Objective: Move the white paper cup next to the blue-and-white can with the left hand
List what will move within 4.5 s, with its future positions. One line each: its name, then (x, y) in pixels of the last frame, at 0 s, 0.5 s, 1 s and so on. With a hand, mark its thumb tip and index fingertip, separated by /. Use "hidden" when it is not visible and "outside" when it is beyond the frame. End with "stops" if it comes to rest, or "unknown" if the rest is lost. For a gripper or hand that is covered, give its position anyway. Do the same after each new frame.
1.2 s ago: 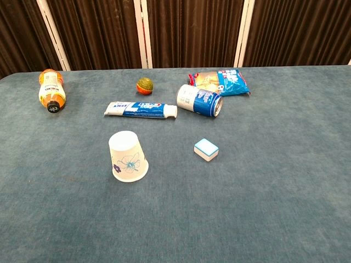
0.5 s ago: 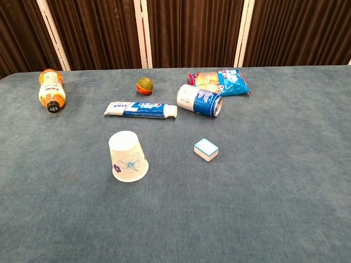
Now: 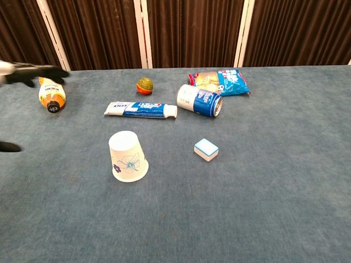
white paper cup with flower print: (128, 157) (128, 157) (128, 157) (126, 158) (141, 142) (171, 126) (197, 130) (205, 140) stops
left robot hand: (21, 148)/(69, 75) (83, 156)/(129, 100) (107, 163)/(148, 113) (111, 161)/(141, 126) (128, 142)/(153, 111) (161, 126)/(183, 94) (192, 130)/(211, 100) (200, 142)/(221, 107) (182, 137)/(211, 80) (64, 133)/(94, 62)

